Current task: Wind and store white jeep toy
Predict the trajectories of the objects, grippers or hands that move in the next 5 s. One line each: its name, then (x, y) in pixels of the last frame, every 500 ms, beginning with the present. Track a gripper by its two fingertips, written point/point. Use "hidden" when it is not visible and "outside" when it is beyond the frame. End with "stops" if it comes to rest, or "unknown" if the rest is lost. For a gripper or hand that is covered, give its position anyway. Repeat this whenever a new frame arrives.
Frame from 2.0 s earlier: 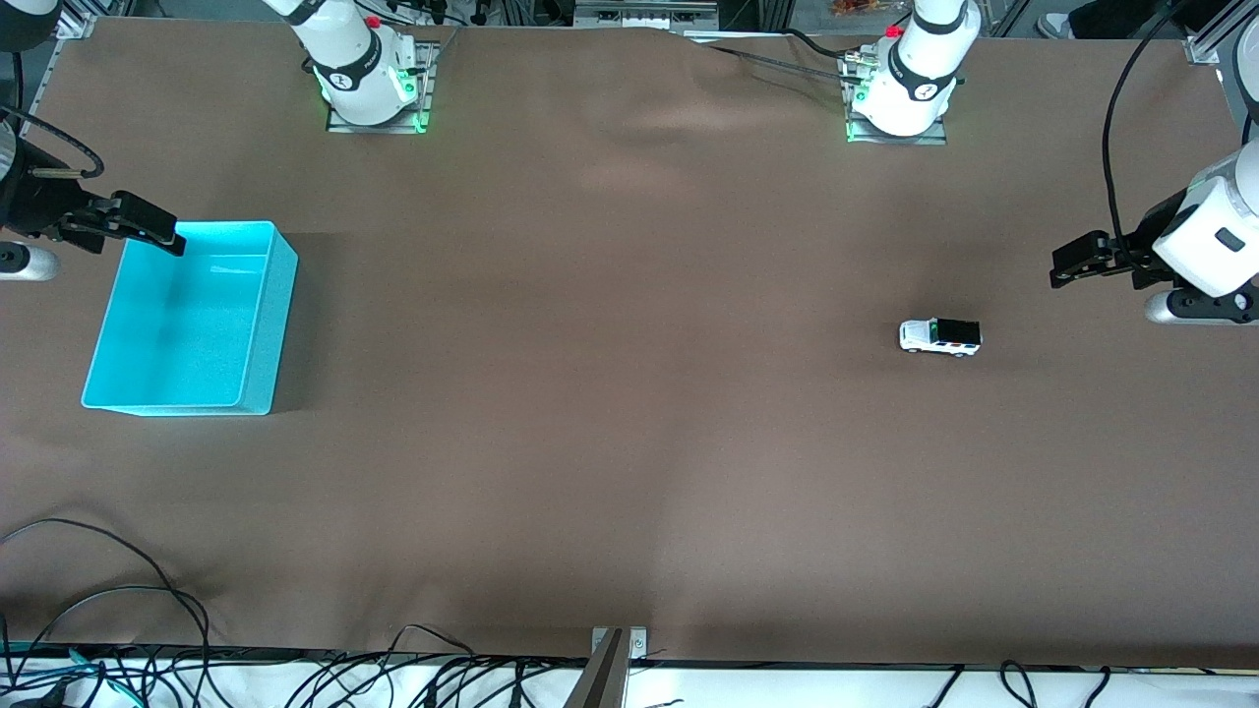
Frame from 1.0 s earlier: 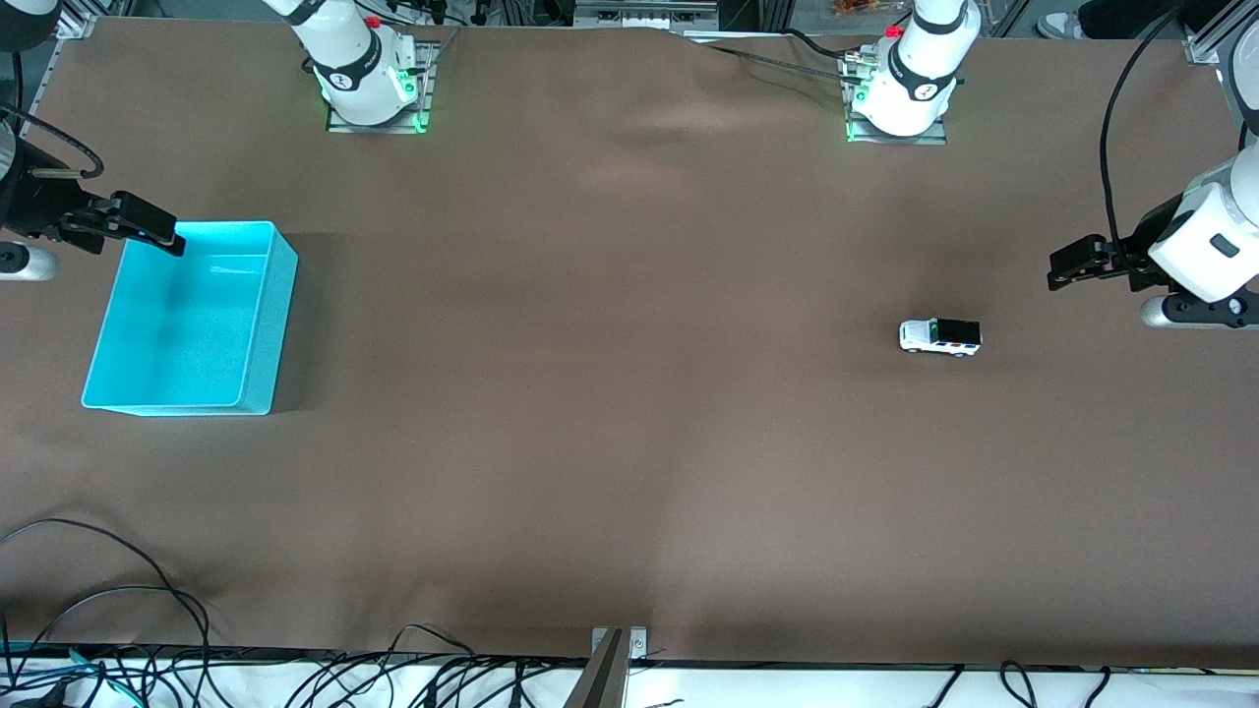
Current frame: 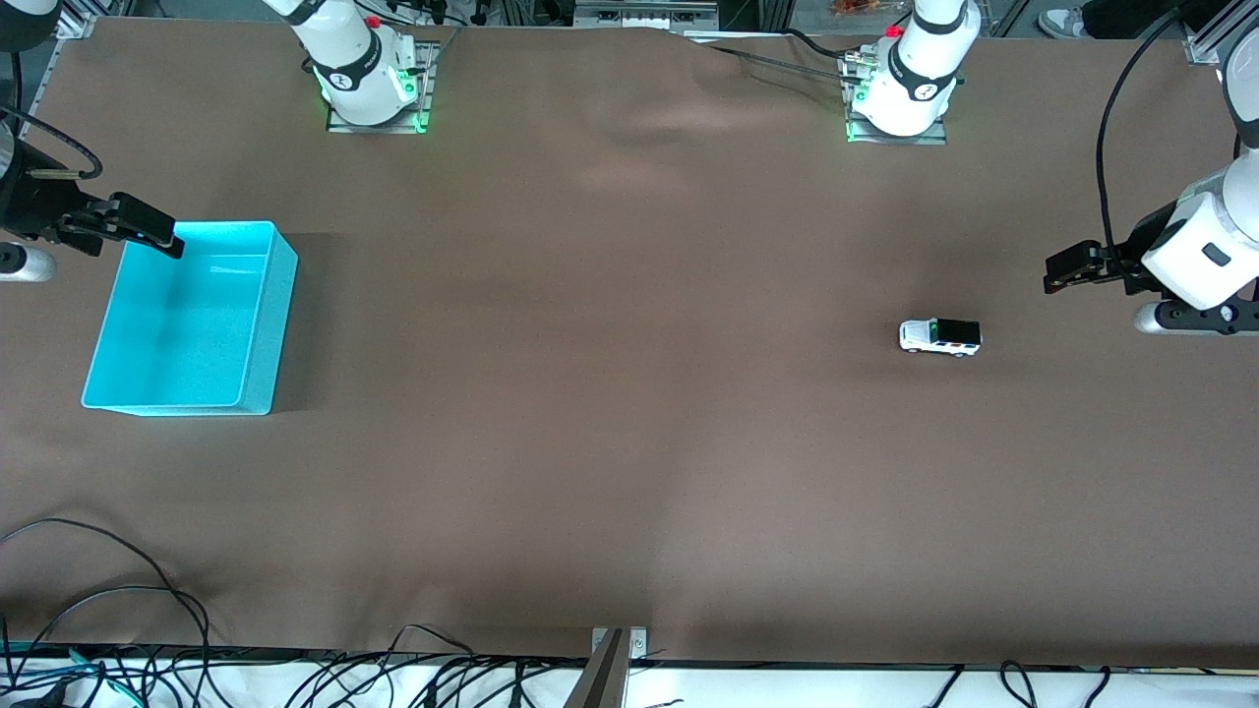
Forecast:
white jeep toy: (940, 336) (940, 336) (940, 336) (940, 336) (940, 336) (940, 336) (940, 336) (940, 336) (940, 336) (917, 340) (860, 326)
robot's left gripper: (1048, 285)/(1123, 287) (1057, 296)/(1129, 289) (1033, 331)/(1085, 291) (1019, 374)/(1039, 315) (995, 380)/(1000, 322) (973, 363)/(973, 310) (961, 356)/(954, 307) (950, 357)/(945, 311) (944, 348)/(943, 322) (922, 352)/(921, 326) (863, 339)/(863, 313)

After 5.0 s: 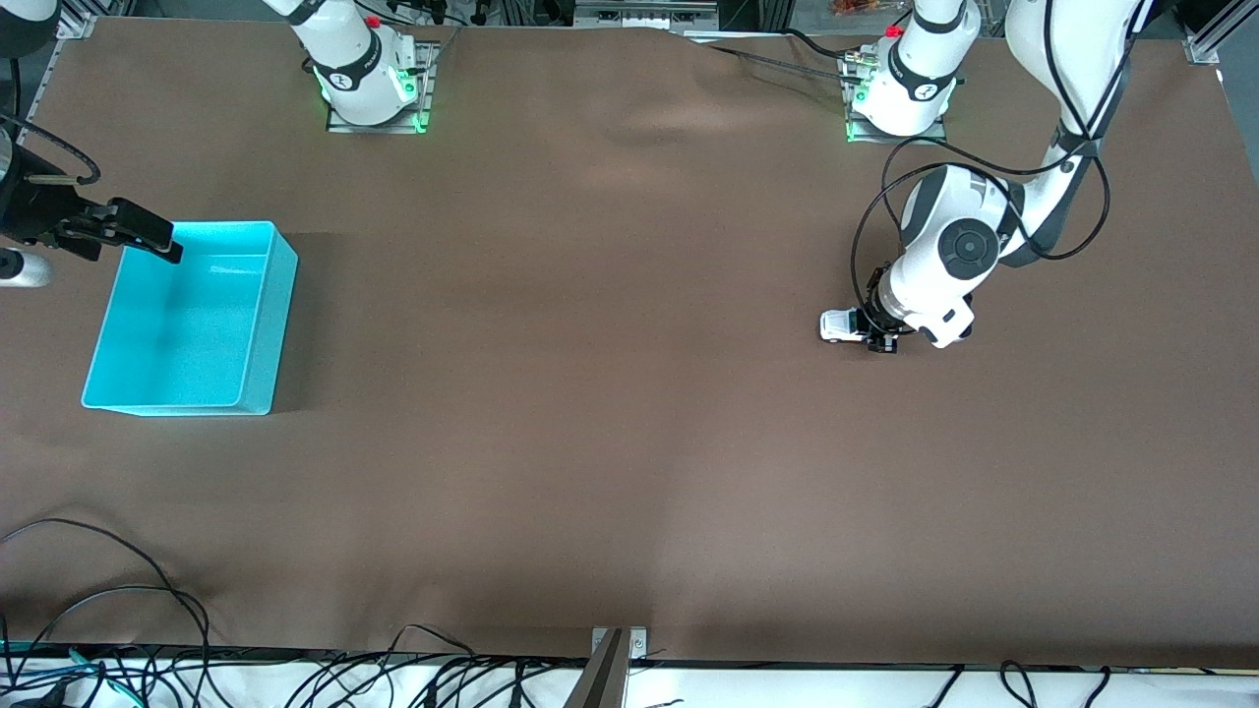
white jeep toy: (860, 326) (869, 329) (898, 334) (931, 339) (971, 341) (972, 341) (946, 339) (859, 336) (757, 332) (641, 330) (502, 328)
robot's left gripper: (863, 339)/(863, 313) (863, 340)/(863, 314) (896, 345)/(895, 319) (939, 350)/(937, 324) (979, 354)/(977, 328) (998, 358)/(995, 329) (1036, 379)/(1030, 329) (1078, 377)/(1085, 322) (1132, 371)/(1167, 320) (1161, 346)/(1222, 316) (1142, 334)/(1218, 325)

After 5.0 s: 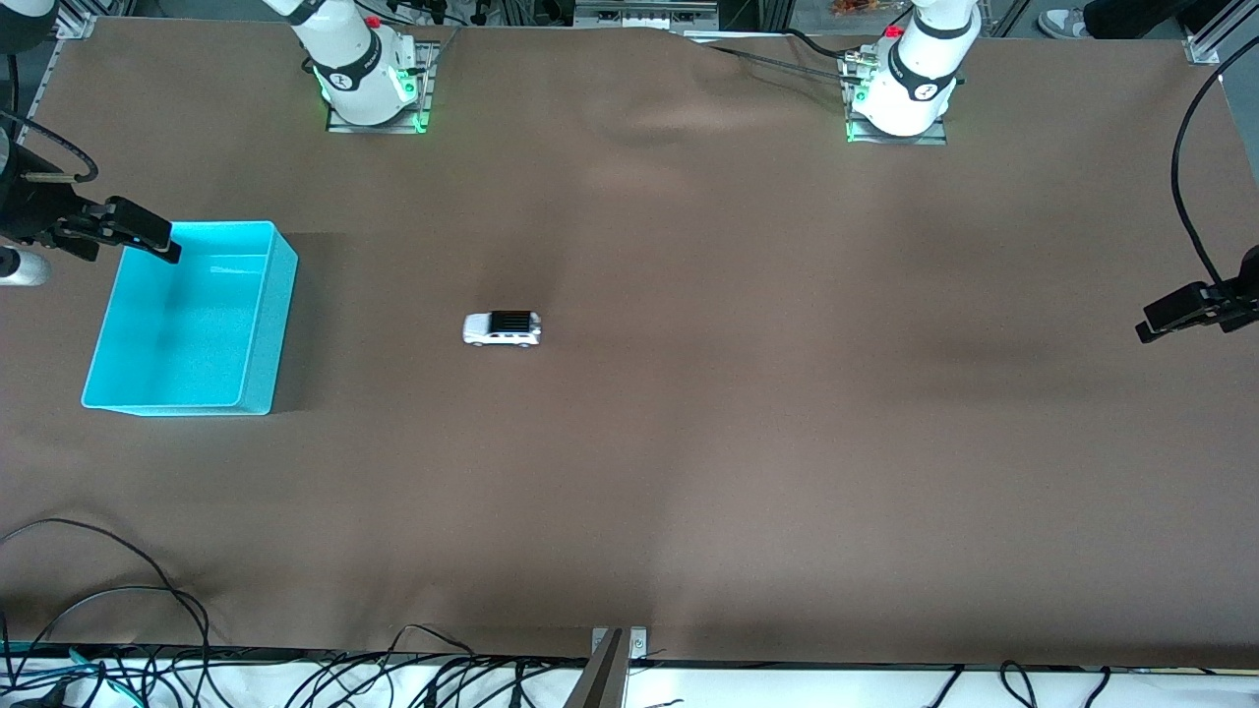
white jeep toy: (502, 328) (376, 326) (327, 326) stops
robot's left gripper: (1142, 334)/(1218, 325) (1121, 328)/(1197, 323) (1117, 326)/(1193, 322) (1114, 325)/(1189, 321) stops
robot's right gripper: (96, 252)/(171, 254) (96, 252)/(171, 254) (96, 252)/(171, 254) (95, 251)/(170, 254) (99, 244)/(173, 248) (113, 243)/(185, 248) (167, 271)/(230, 276) (216, 290)/(272, 295) (240, 280)/(290, 296) (266, 275)/(298, 311) (303, 291)/(314, 336)

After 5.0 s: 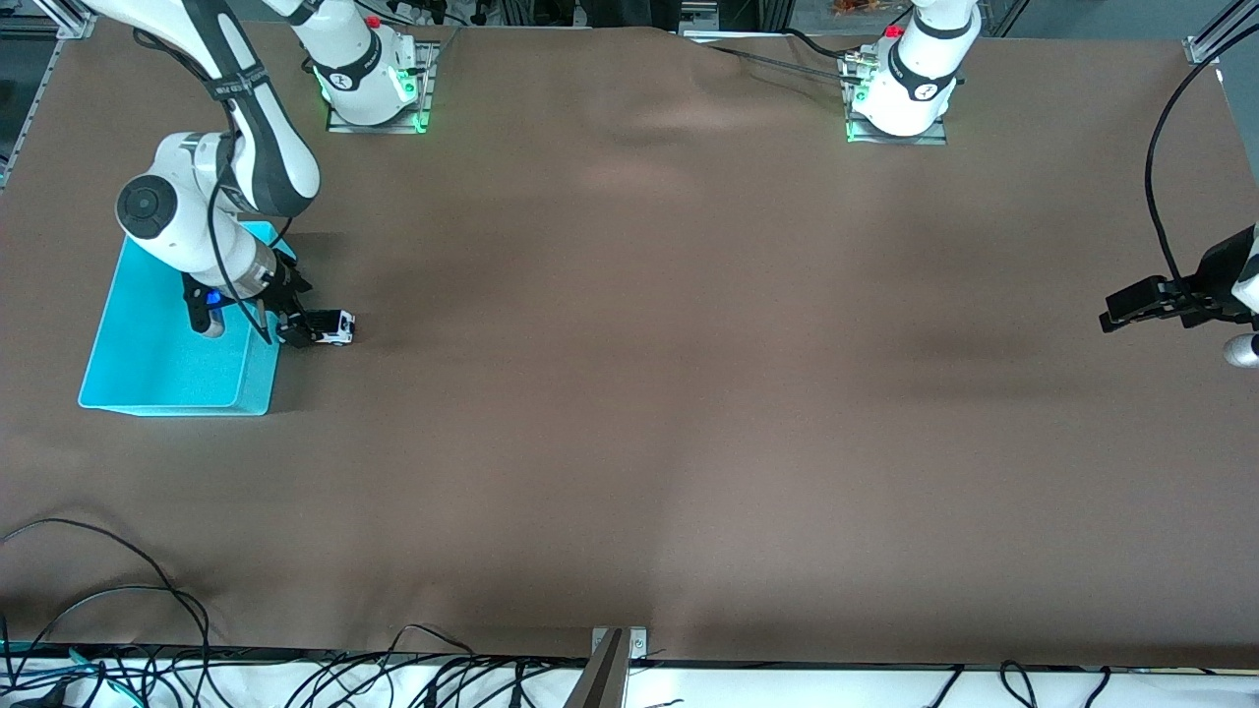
white jeep toy: (317, 326) (317, 326) (317, 326) (317, 326) (317, 325) (316, 322) (299, 307) (239, 288) (187, 279) (190, 287) (196, 294)
robot's right gripper: (303, 291)/(314, 336) (316, 295)/(319, 342) (314, 295)/(317, 341) (318, 302)/(321, 336) (317, 309)/(320, 334) (318, 307)/(322, 333) (306, 287)/(316, 313) (225, 269)/(246, 289) (166, 260)/(191, 275) (179, 274)/(204, 288) (183, 277)/(207, 290)

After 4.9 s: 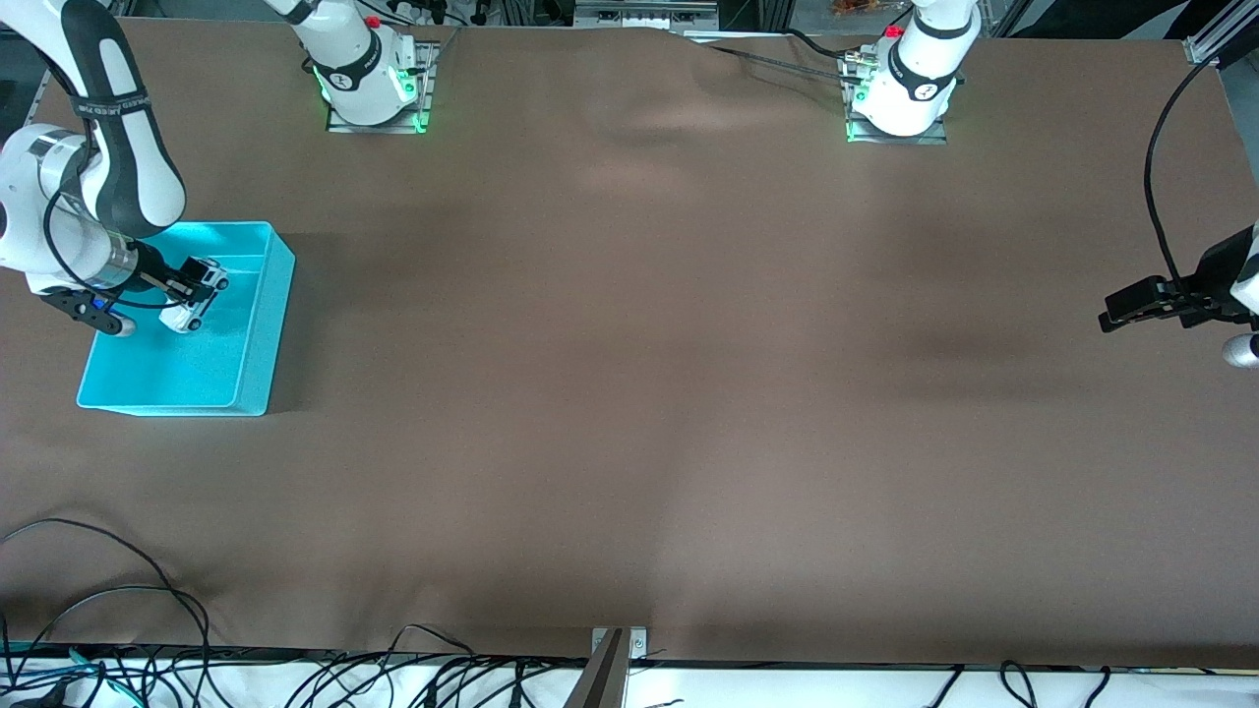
robot's right gripper: (181, 277)/(205, 290) (196, 282)/(219, 295) (195, 282)/(223, 297) (172, 277)/(216, 301) (146, 247)/(192, 273) (151, 242)/(202, 263) (149, 224)/(210, 239) (146, 211)/(217, 224) (129, 220)/(204, 226) (117, 236)/(195, 236) (115, 243)/(191, 244)

